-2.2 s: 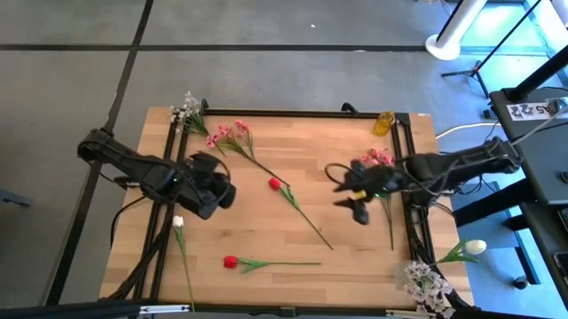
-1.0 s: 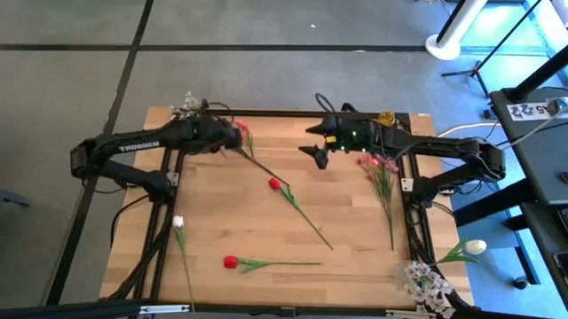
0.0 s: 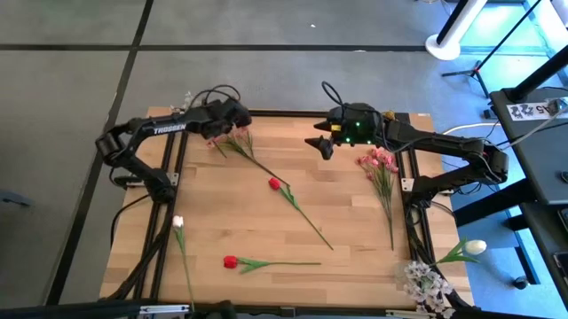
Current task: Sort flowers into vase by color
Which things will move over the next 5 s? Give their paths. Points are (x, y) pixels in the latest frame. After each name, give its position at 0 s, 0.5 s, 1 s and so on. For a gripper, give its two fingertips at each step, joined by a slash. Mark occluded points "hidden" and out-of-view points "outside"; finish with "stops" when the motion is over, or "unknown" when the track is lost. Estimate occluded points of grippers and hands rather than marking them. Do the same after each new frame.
white blossom sprig: (195, 121) (195, 121) (195, 121) (195, 121) (196, 121) (195, 89) (263, 122) (280, 144) (286, 153) (296, 151) (323, 156)
robot's left gripper: (226, 126)/(238, 122) (209, 124)/(220, 117) (198, 125)/(208, 118) (199, 133)/(208, 126) (206, 130)/(206, 129) (208, 99)/(208, 99) (265, 140)/(265, 140) (292, 168)/(292, 168) (290, 176)/(290, 177) (291, 175)/(291, 176) (260, 192)/(261, 202)
robot's right gripper: (306, 140)/(315, 127) (307, 151)/(315, 140) (307, 157)/(314, 146) (308, 155)/(316, 143) (310, 153)/(316, 137) (313, 141)/(315, 121) (319, 156)/(313, 135) (298, 180)/(294, 158) (280, 174)/(281, 156) (279, 166)/(279, 161) (306, 169)/(306, 168)

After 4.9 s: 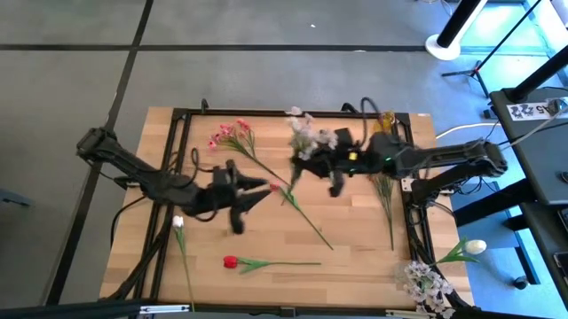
white blossom sprig: (306, 146) (390, 196) (432, 223) (453, 239) (444, 251) (437, 259) (438, 263) (439, 267) stops
robot's left gripper: (269, 182)/(271, 191) (250, 214)/(248, 224) (280, 198)/(277, 205) (288, 185)/(287, 188) (290, 180)/(289, 184) (291, 183)/(292, 187) (294, 188)/(294, 192) (293, 188)/(295, 192) (257, 225)/(261, 227) (188, 246)/(194, 246) (176, 242)/(181, 243)
robot's right gripper: (293, 160)/(293, 159) (382, 216)/(382, 216) (434, 231)/(434, 230) (445, 248)/(444, 248) (434, 259)/(433, 258) (429, 261)/(421, 258) (435, 255)/(423, 249) (436, 238)/(423, 229) (418, 216)/(410, 205) (404, 201)/(399, 189) (399, 192)/(396, 181)

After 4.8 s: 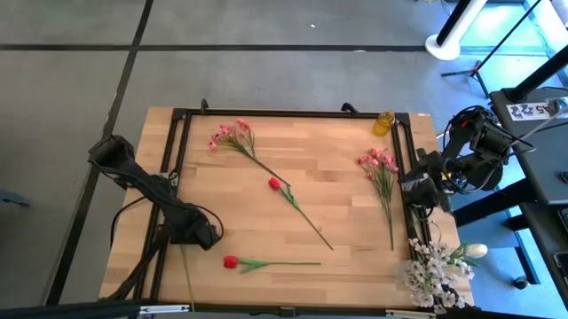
white tulip: (183, 253) (181, 251) (217, 226) (265, 208) (303, 204) (341, 199) (367, 191) (387, 185) (422, 200) (436, 212) (436, 223)
robot's left gripper: (181, 243)/(187, 243) (171, 244)/(177, 244) (210, 238)/(211, 238) (301, 187)/(301, 187) (357, 181)/(358, 182) (358, 195)/(358, 195) (356, 194)/(356, 196) (330, 204)/(333, 214) (336, 207)/(339, 217) (342, 175)/(346, 182) (342, 171)/(346, 179)
robot's right gripper: (401, 195)/(397, 183) (397, 194)/(394, 182) (396, 194)/(393, 181) (395, 187)/(392, 174) (391, 198)/(388, 184) (353, 205)/(351, 193) (348, 203)/(348, 202) (384, 193)/(384, 192) (418, 217)/(417, 217) (423, 231)/(423, 230) (427, 246)/(426, 246)

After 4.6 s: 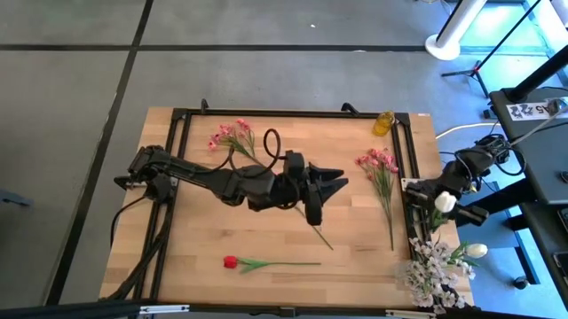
white tulip: (438, 214) (435, 225) (431, 236) (428, 246) (428, 244) (428, 241) stops
robot's left gripper: (342, 174)/(346, 181) (342, 169)/(346, 178) (342, 174)/(345, 183) (342, 180)/(345, 188) (342, 182)/(345, 190) (340, 182)/(343, 190) (341, 178)/(344, 186) (308, 169)/(315, 171) (248, 152)/(255, 149) (233, 147)/(239, 143) (244, 149)/(244, 148)
robot's right gripper: (429, 232)/(428, 232) (426, 250)/(425, 250) (428, 255)/(427, 255) (425, 256)/(423, 255) (431, 255)/(415, 251) (437, 241)/(422, 234) (436, 239)/(424, 234) (443, 226)/(414, 205) (405, 185)/(396, 159) (365, 186)/(367, 161) (343, 165)/(347, 145)

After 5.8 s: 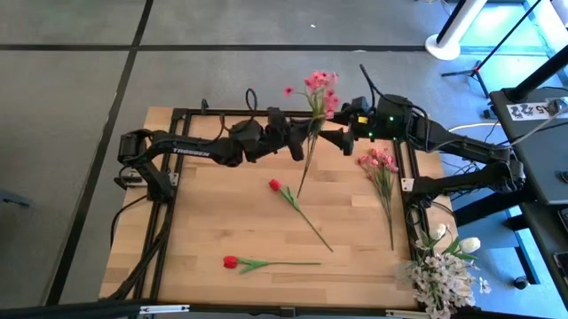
pink blossom sprig: (316, 115) (319, 113) (342, 103) (405, 73) (414, 67) (407, 77) (399, 86) (394, 94) (395, 100) (395, 104) (396, 106)
robot's left gripper: (319, 121)/(319, 121) (320, 123)/(320, 124) (301, 118)/(304, 127) (265, 121)/(269, 128) (270, 135)/(273, 143) (269, 132)/(273, 139) (268, 135)/(272, 142) (268, 135)/(272, 142) (268, 135)/(272, 142) stops
robot's right gripper: (318, 133)/(323, 119) (313, 131)/(313, 126) (330, 117)/(330, 117) (402, 81)/(403, 80) (412, 77)/(413, 77) (406, 85)/(409, 85) (397, 93)/(411, 93) (395, 114)/(411, 112) (396, 125)/(411, 123) (385, 155)/(389, 147) (362, 163)/(366, 154)

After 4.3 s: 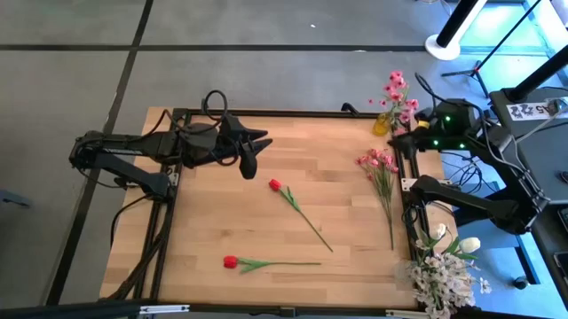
pink blossom sprig: (382, 183) (382, 183) (382, 183) (382, 183) (385, 184) (368, 151) (373, 105) (449, 30) (448, 29) (436, 43) (423, 56)
robot's right gripper: (387, 143)/(396, 138) (371, 151)/(377, 143) (362, 187)/(366, 176) (376, 187)/(387, 182) (377, 185)/(390, 181) (369, 176)/(369, 176) (362, 108)/(362, 107) (440, 33)/(441, 33) (441, 34)/(442, 34) (429, 49)/(430, 49) (423, 58)/(423, 58)

